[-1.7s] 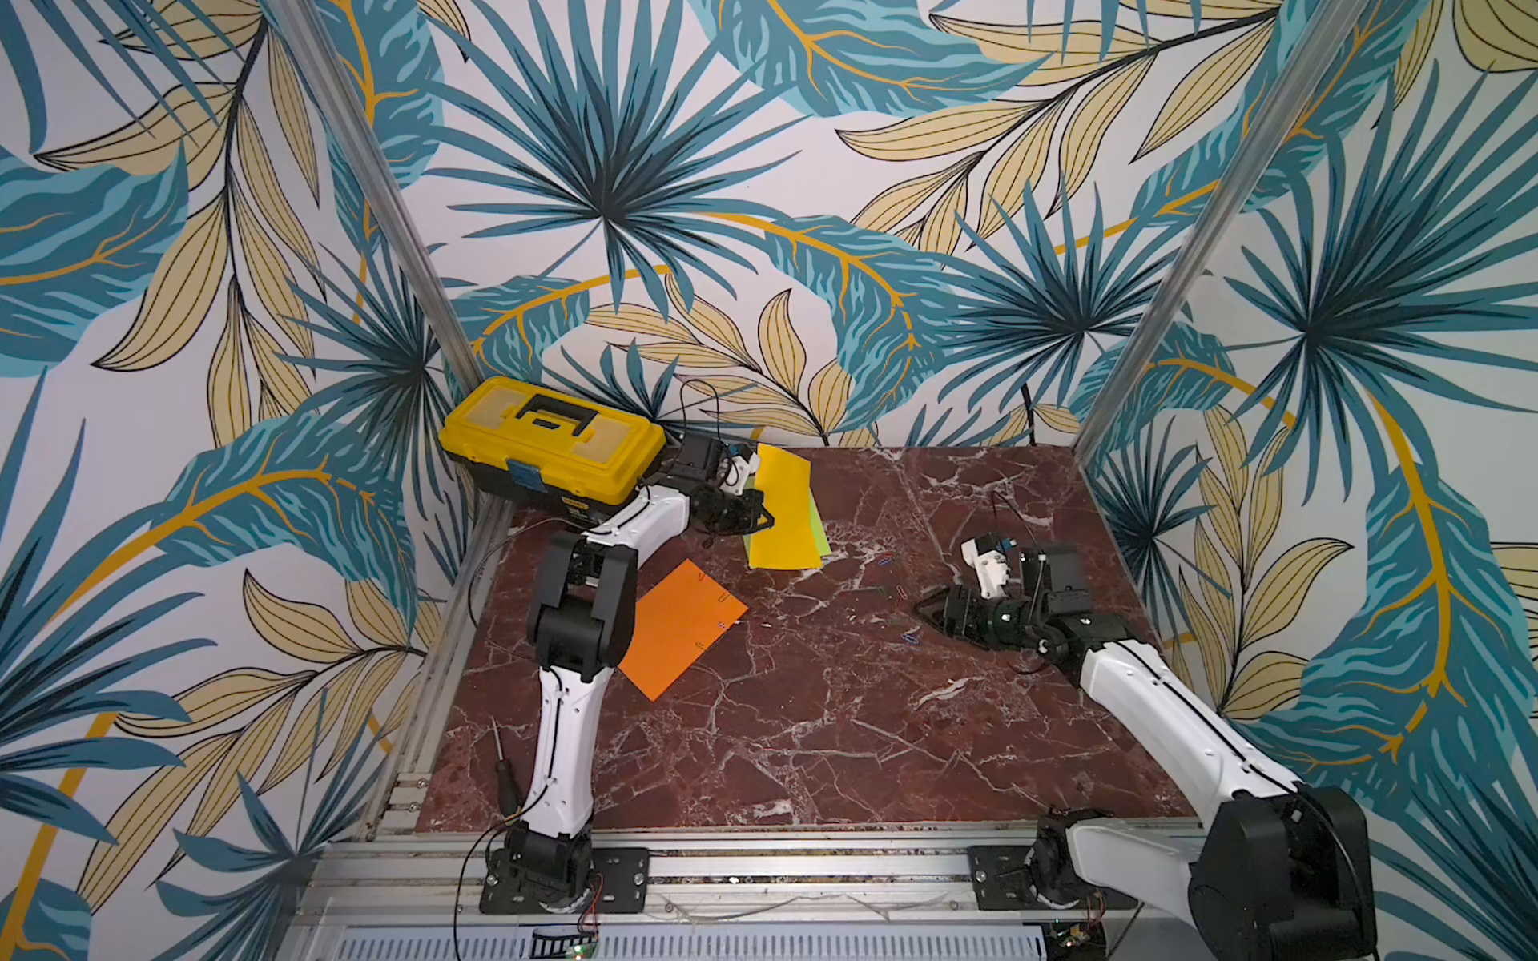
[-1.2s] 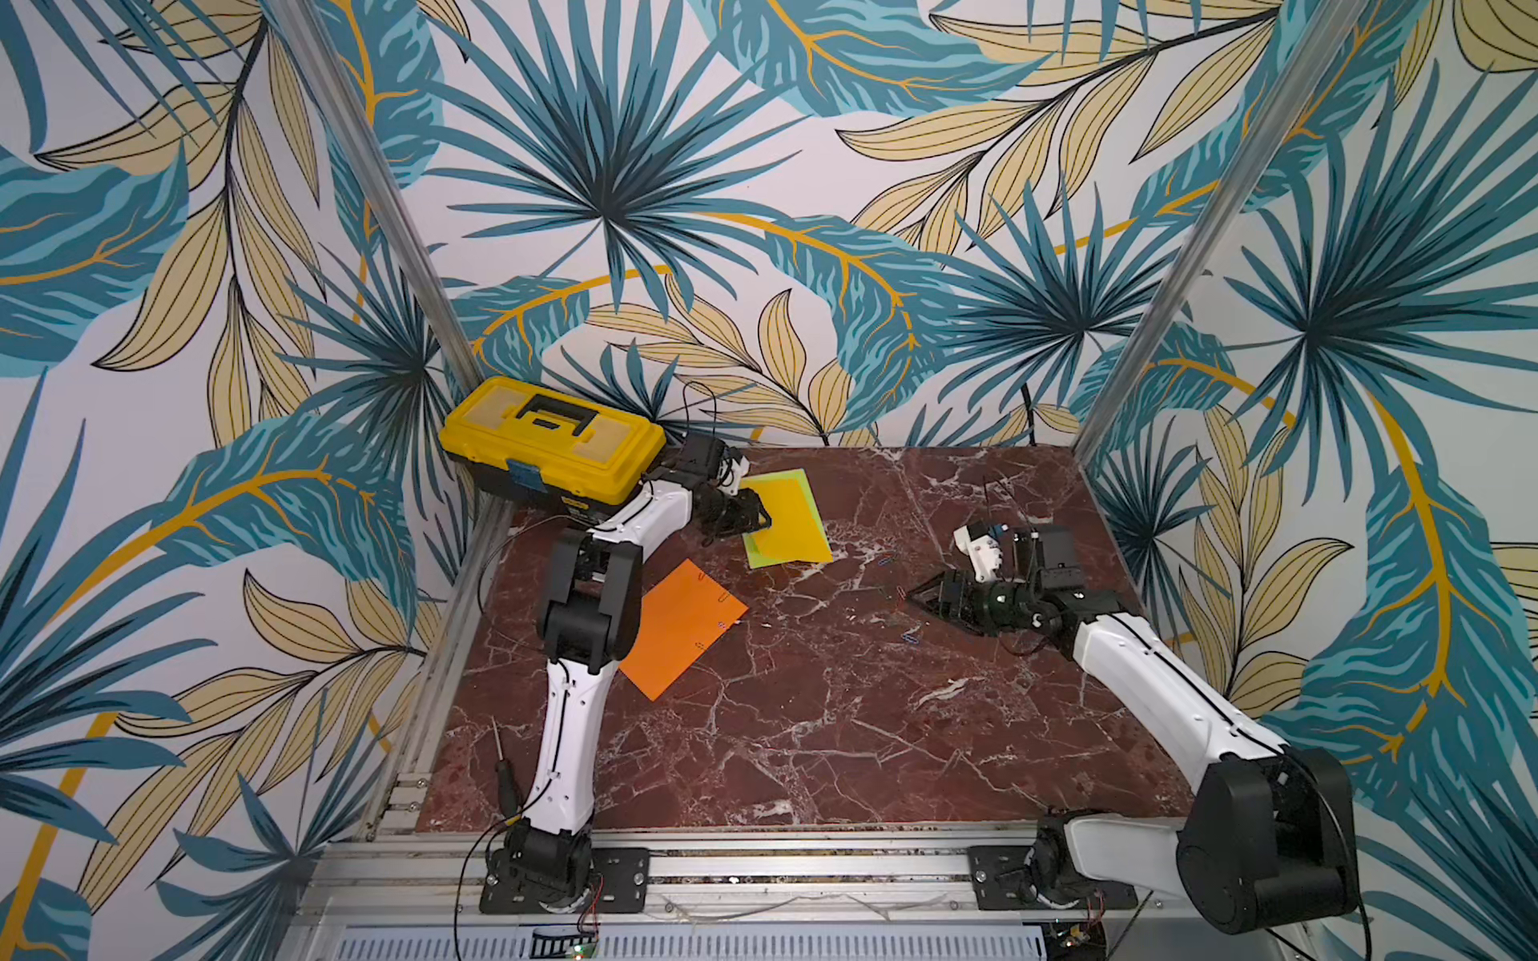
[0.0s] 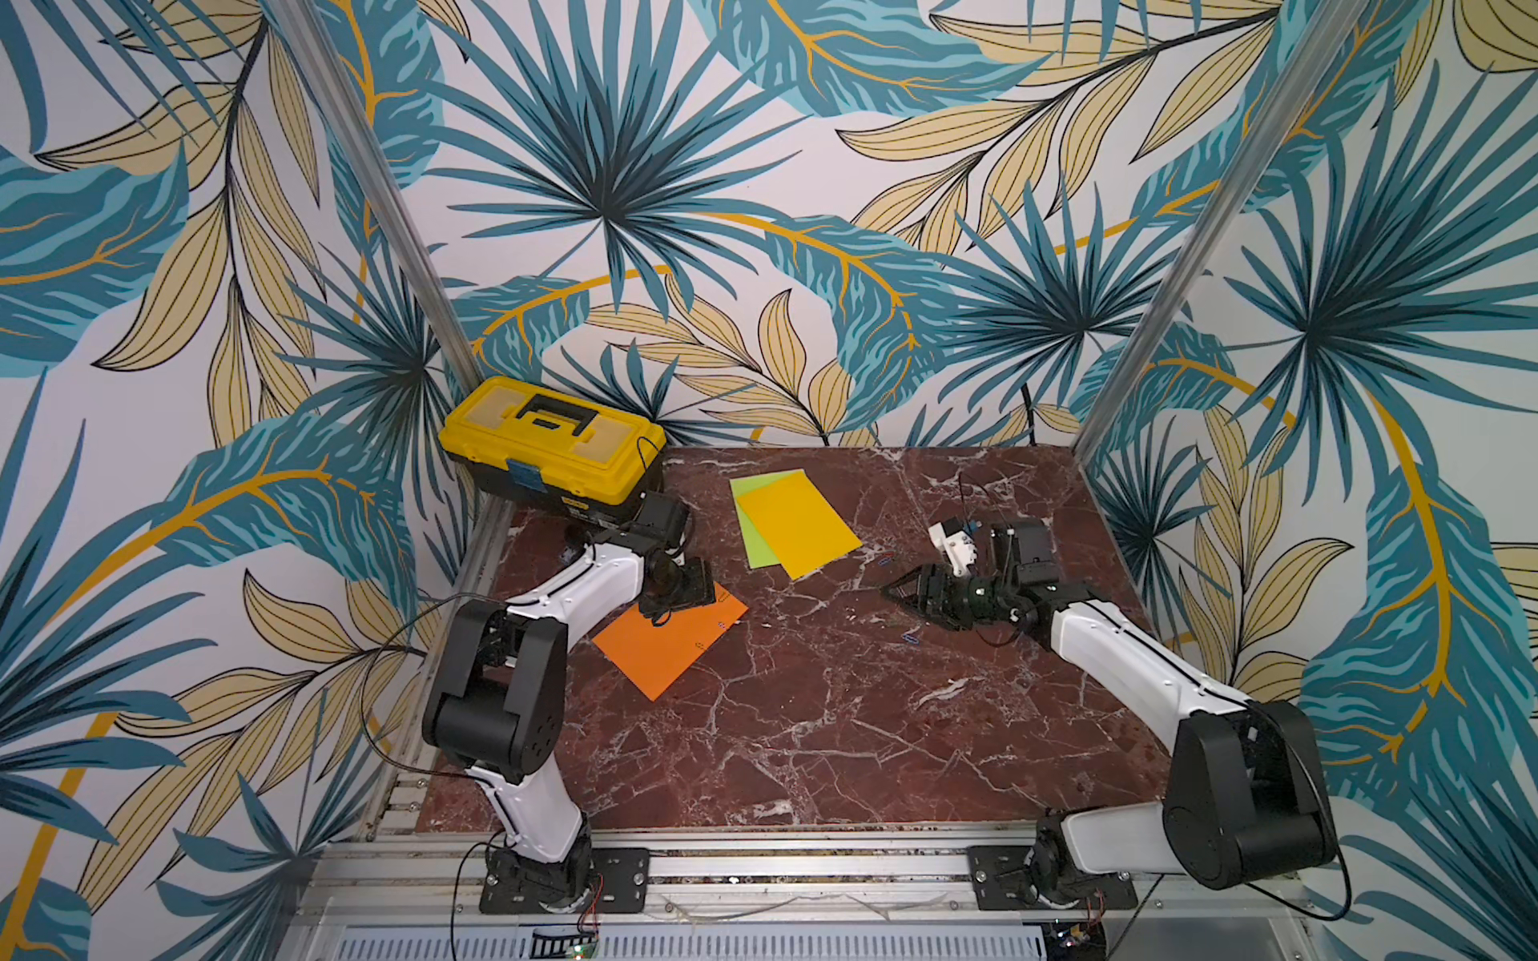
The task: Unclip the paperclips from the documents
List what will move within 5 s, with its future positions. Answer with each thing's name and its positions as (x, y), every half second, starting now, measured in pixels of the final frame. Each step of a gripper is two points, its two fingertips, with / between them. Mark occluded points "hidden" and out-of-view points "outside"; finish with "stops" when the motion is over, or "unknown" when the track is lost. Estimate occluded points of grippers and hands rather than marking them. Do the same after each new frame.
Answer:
orange paper sheet: (670, 629) (670, 629) (670, 629) (704, 653) (721, 667) (723, 669) (735, 672) (760, 676) (771, 678) stops
blue paperclip: hidden hidden (702, 577) (724, 596) (736, 606) (739, 609) (744, 612) (750, 617) hidden hidden hidden
dark paperclip: (723, 596) (723, 596) (723, 596) (752, 612) (767, 620) (768, 620) (775, 620) (779, 618) stops
robot's left gripper: (675, 604)/(712, 594) (632, 601)/(675, 585) (635, 607)/(676, 590) (663, 629)/(703, 611) (685, 675)/(727, 656) (670, 648)/(717, 641) (682, 657)/(727, 649) (722, 688)/(767, 678) (702, 662)/(745, 651) (725, 643)/(762, 634) (733, 652)/(767, 644)
robot's right gripper: (884, 592)/(901, 602) (876, 589)/(893, 598) (875, 588)/(892, 598) (872, 588)/(889, 597) (857, 599)/(875, 606) (847, 613)/(866, 620) (841, 620)/(860, 627) (827, 650)/(850, 658) (810, 643)/(835, 649) (798, 647)/(823, 652) (789, 647)/(814, 652)

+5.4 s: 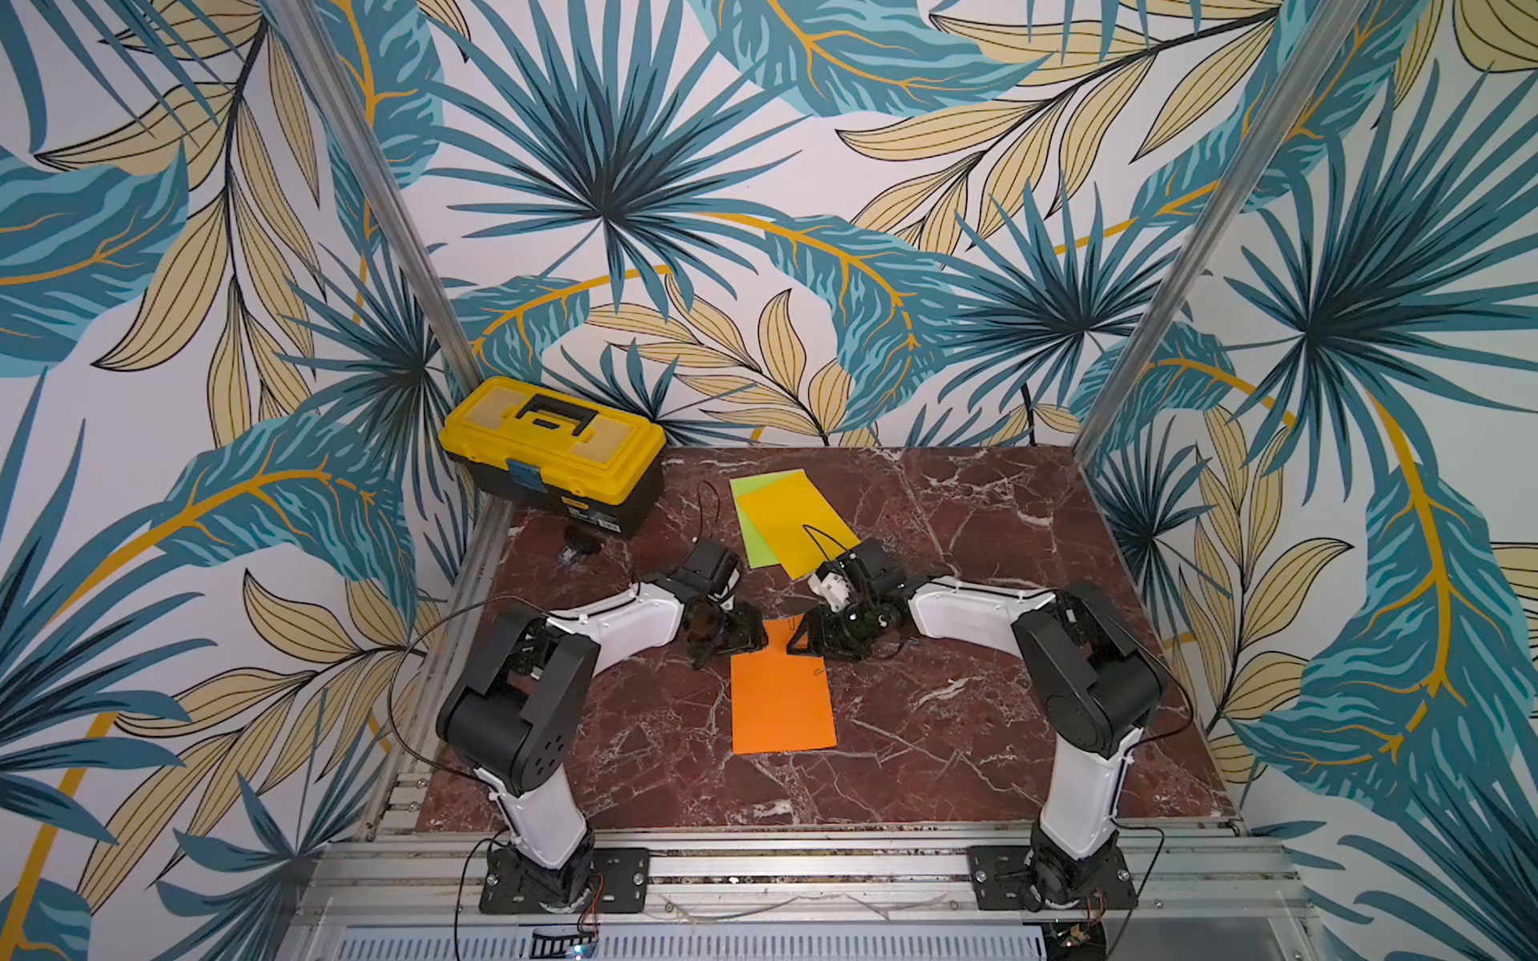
orange paper sheet: (779, 682) (777, 684) (776, 683) (778, 665) (778, 638) (771, 629) (765, 621) (762, 620) (762, 625) (767, 631) (771, 637)
dark paperclip: (786, 622) (786, 624) (786, 622) (787, 599) (788, 568) (787, 559) (786, 549) (787, 549) (788, 555) (794, 561) (799, 568)
robot's left gripper: (733, 652)/(767, 644) (733, 652)/(767, 644) (732, 655)/(767, 647) (726, 641)/(761, 634) (721, 610)/(751, 605) (737, 607)/(759, 605) (752, 602)/(762, 602) (756, 601)/(759, 600) (758, 601)/(758, 601) (768, 614)/(768, 614) (774, 622)/(774, 622)
robot's right gripper: (789, 651)/(810, 655) (799, 656)/(807, 657) (805, 658)/(805, 658) (800, 627)/(800, 627) (799, 608)/(799, 608) (799, 601)/(799, 601) (796, 592)/(796, 592) (795, 593)/(795, 593) (794, 604)/(801, 601) (807, 608)/(816, 600) (807, 602)/(810, 599)

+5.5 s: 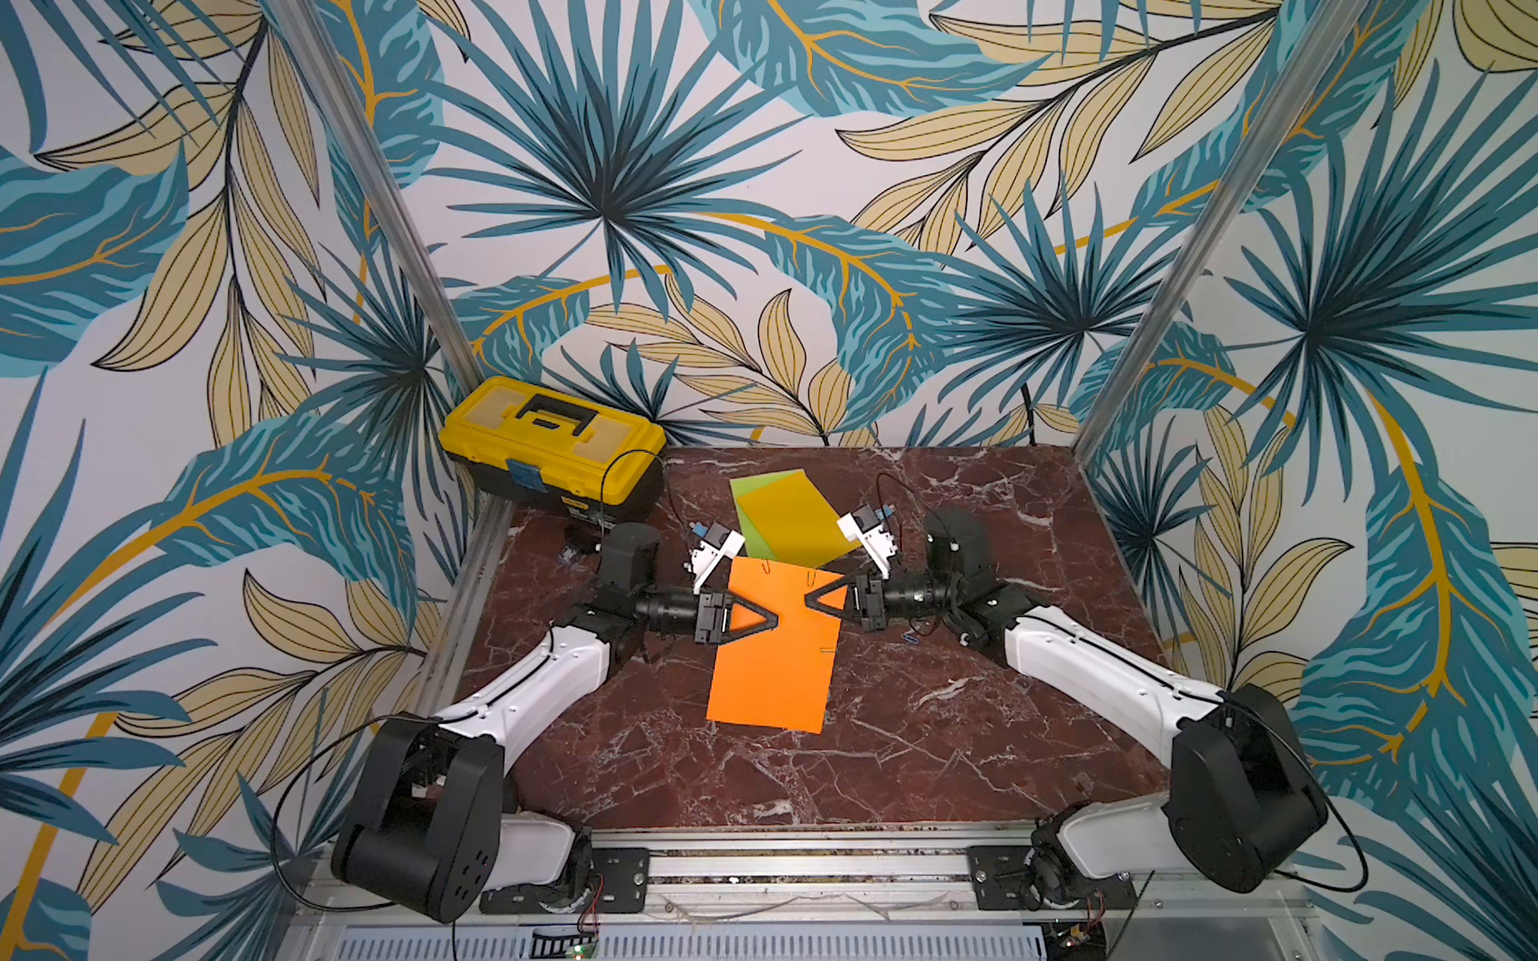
blue paperclip: (767, 567) (768, 572) (775, 579) (785, 586) stops
dark paperclip: (805, 574) (807, 579) (813, 588) (821, 599) stops
robot's right gripper: (808, 600)/(808, 600) (809, 606)/(809, 606) (811, 616)/(818, 607) (828, 611)/(841, 592) (820, 589)/(828, 566) (812, 597)/(816, 577) (797, 601)/(799, 586) (787, 599)/(789, 587) stops

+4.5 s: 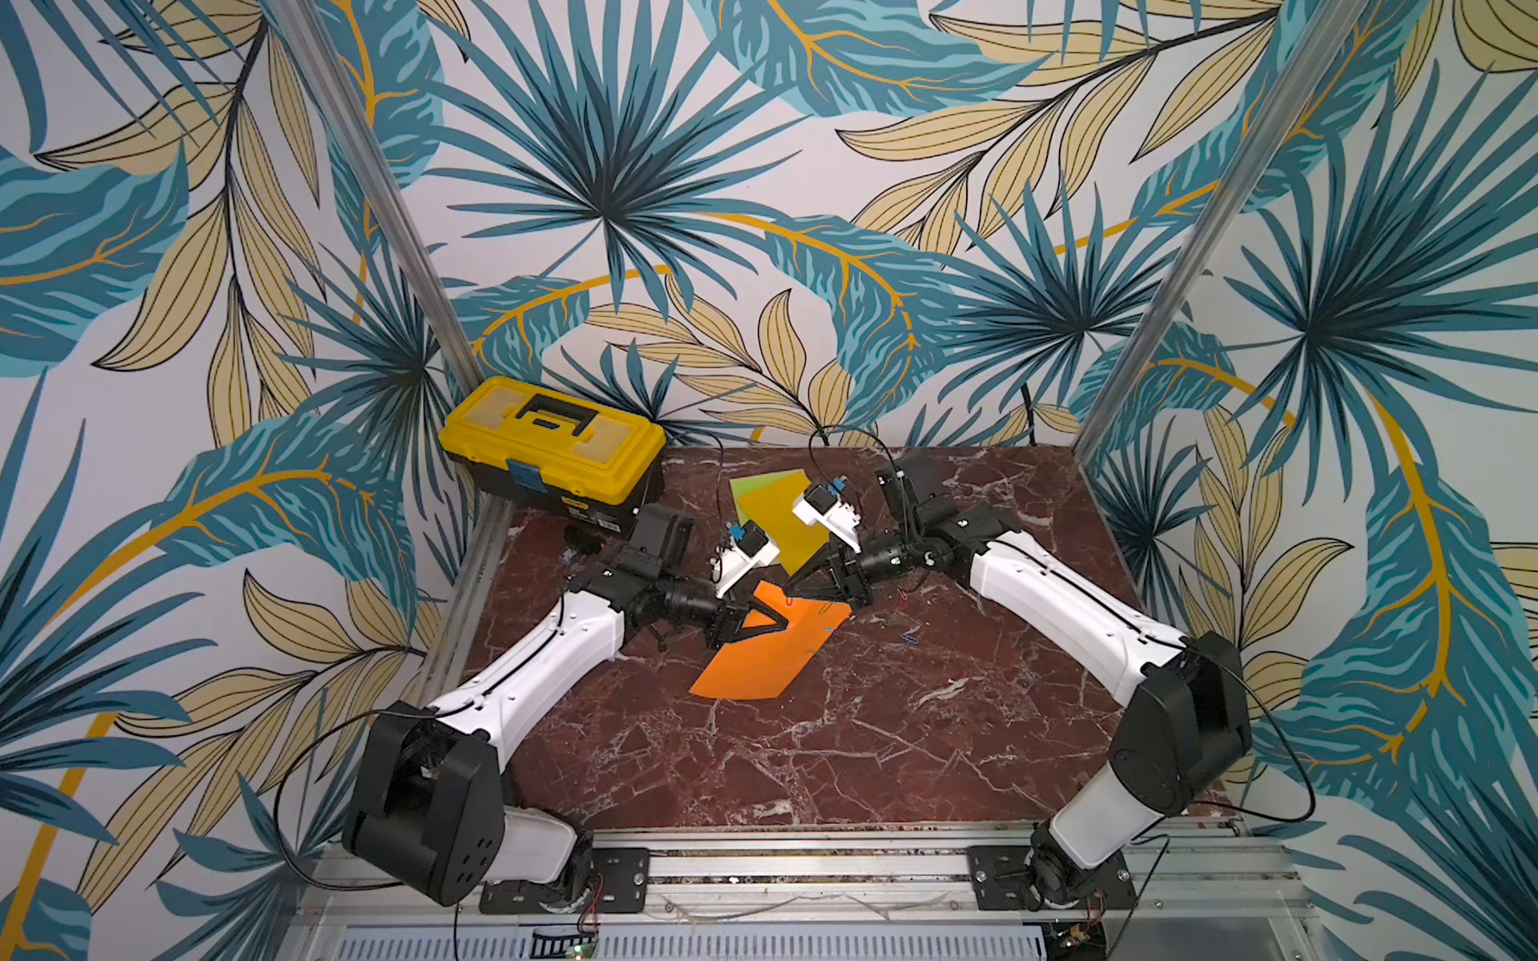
blue paperclip: (786, 593) (786, 593) (788, 593) (788, 593) (790, 592) (791, 587) (798, 575) (825, 575) (869, 593) (885, 612) (891, 625)
robot's right gripper: (786, 590)/(786, 590) (785, 590)/(785, 590) (786, 589)/(786, 589) (788, 588)/(788, 588) (790, 588)/(790, 588) (792, 586)/(792, 586) (796, 575)/(796, 575) (832, 568)/(832, 568) (874, 588)/(874, 588) (888, 612)/(888, 612) (893, 623)/(893, 623)

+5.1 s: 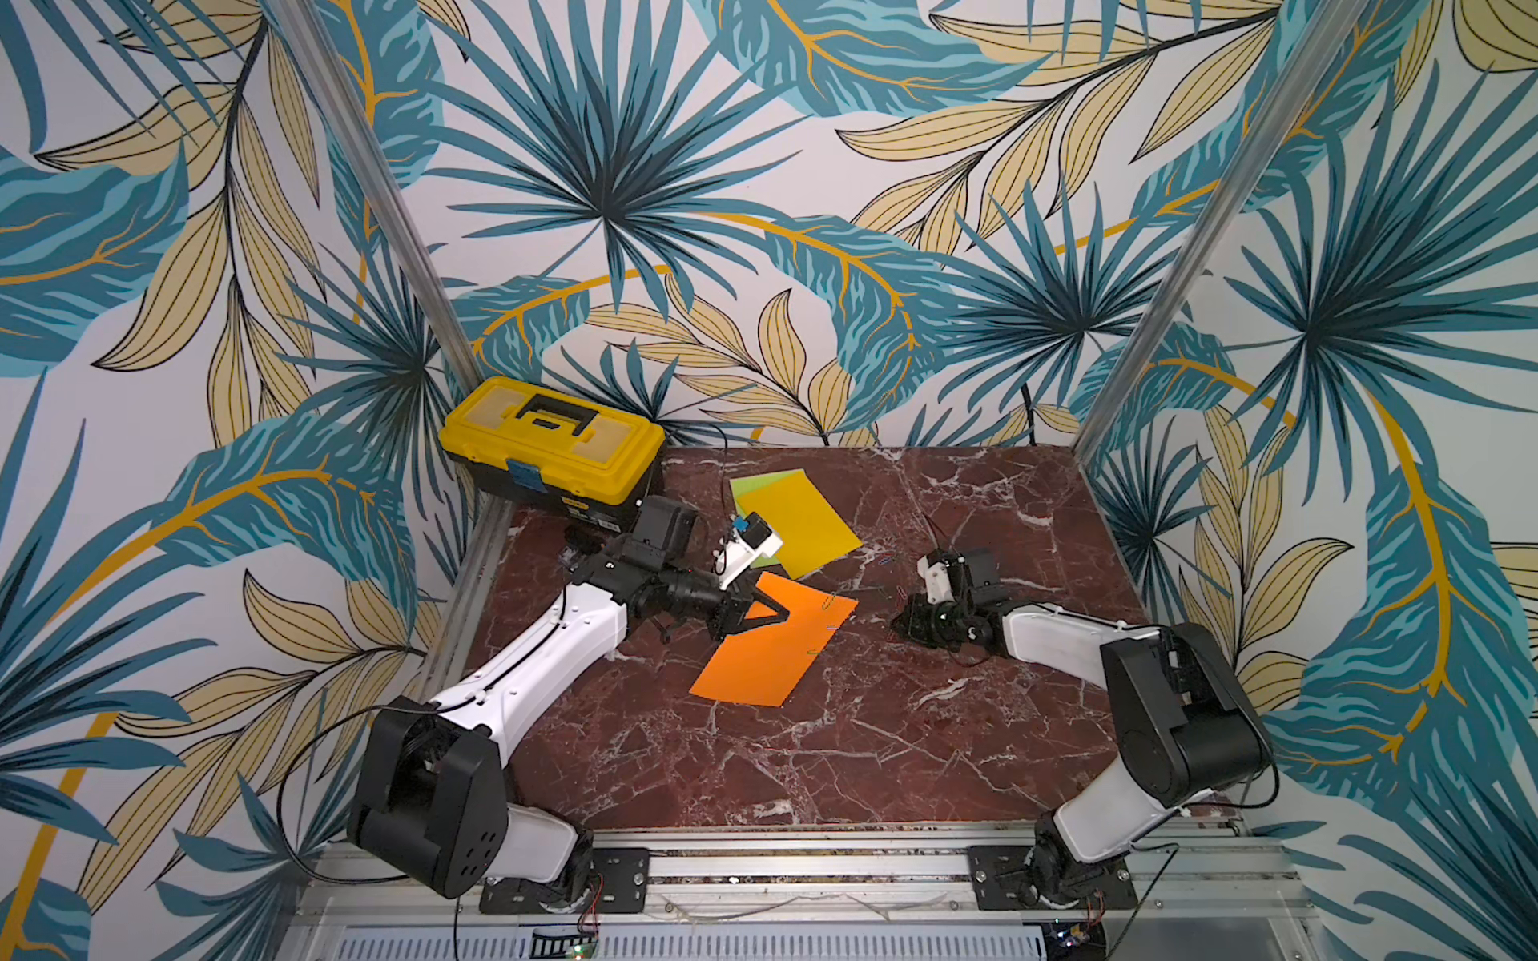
dark paperclip: (827, 598) (827, 598) (827, 598) (819, 593) (822, 567) (827, 560) (824, 565) (821, 571) (819, 576) (819, 583) (819, 599)
robot's left gripper: (786, 615)/(786, 615) (786, 615)/(786, 615) (786, 615)/(786, 615) (782, 611)/(782, 611) (780, 588)/(780, 588) (782, 580)/(782, 580) (782, 580)/(782, 580) (781, 578)/(783, 583) (792, 589)/(792, 589) (792, 589)/(792, 589) (793, 617)/(793, 617)
robot's right gripper: (893, 625)/(893, 625) (893, 631)/(900, 633) (895, 621)/(904, 623) (878, 621)/(890, 617) (859, 629)/(865, 616) (829, 619)/(834, 605) (820, 605)/(820, 604) (823, 614)/(823, 614) (825, 622)/(825, 622) (831, 631)/(837, 615) (833, 597)/(842, 575)

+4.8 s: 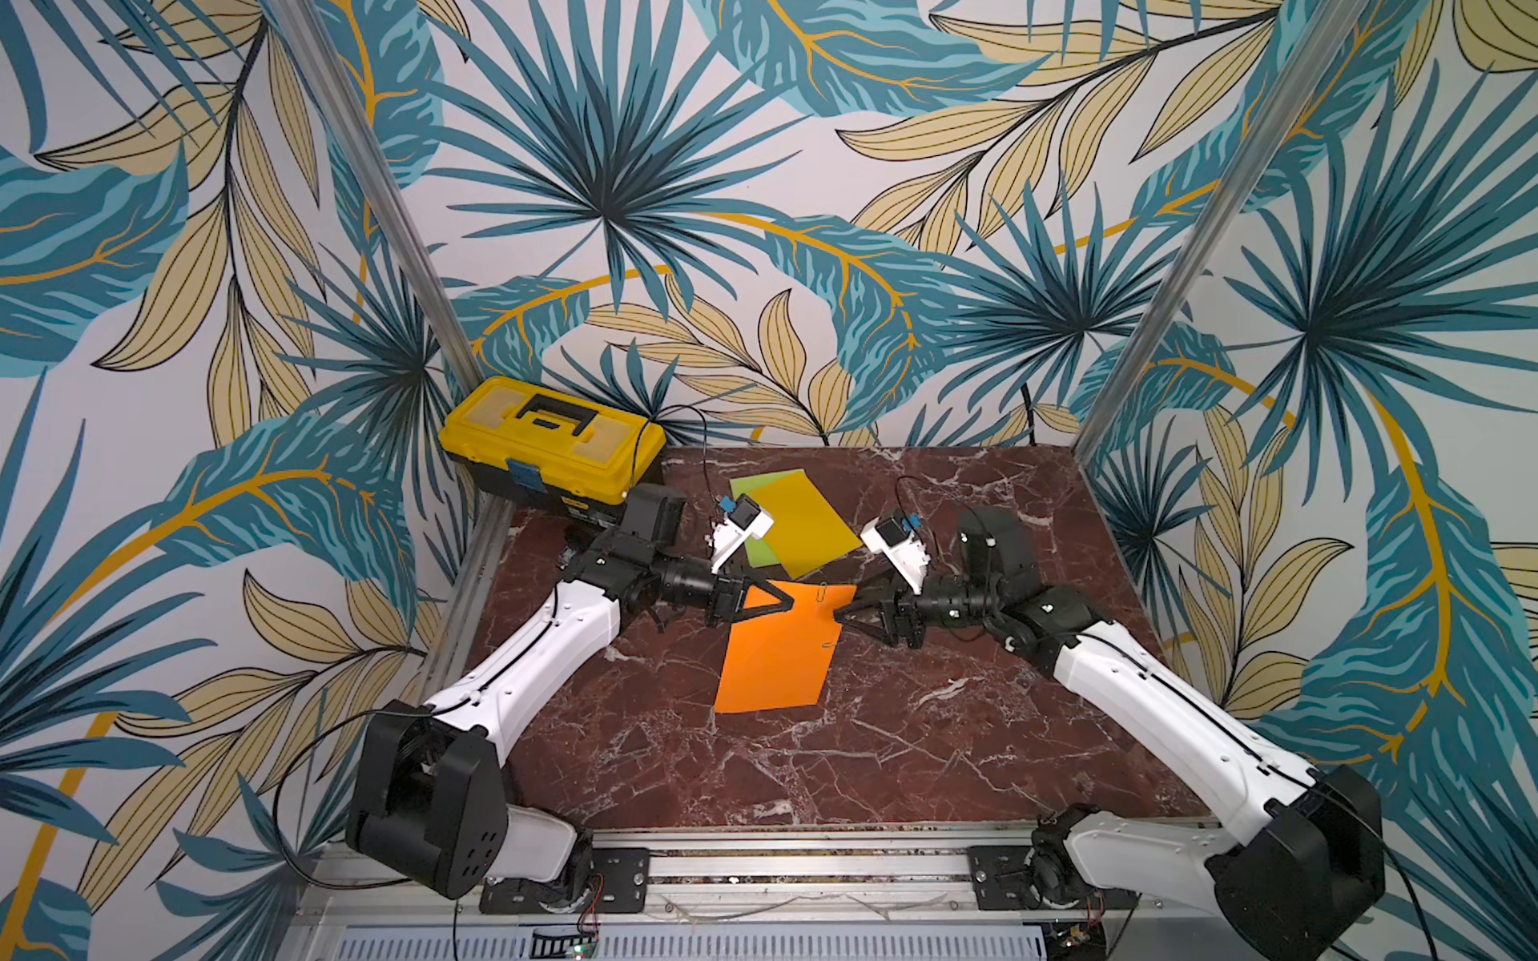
orange paper sheet: (781, 646) (779, 663) stops
dark paperclip: (819, 593) (819, 608) (819, 609) (820, 612) (822, 615) (823, 617) (824, 620) (825, 617) (830, 605) (851, 586) (886, 593)
robot's left gripper: (792, 604)/(792, 604) (792, 622)/(792, 622) (794, 626)/(795, 626) stops
robot's right gripper: (836, 615)/(846, 595) (828, 610)/(833, 591) (827, 615)/(830, 598) (824, 614)/(825, 609) (824, 612)/(824, 612) (824, 613)/(824, 611) (825, 610)/(825, 610) (826, 609)/(826, 609) (831, 600)/(831, 600) (846, 579)/(846, 579) (894, 591)/(894, 591)

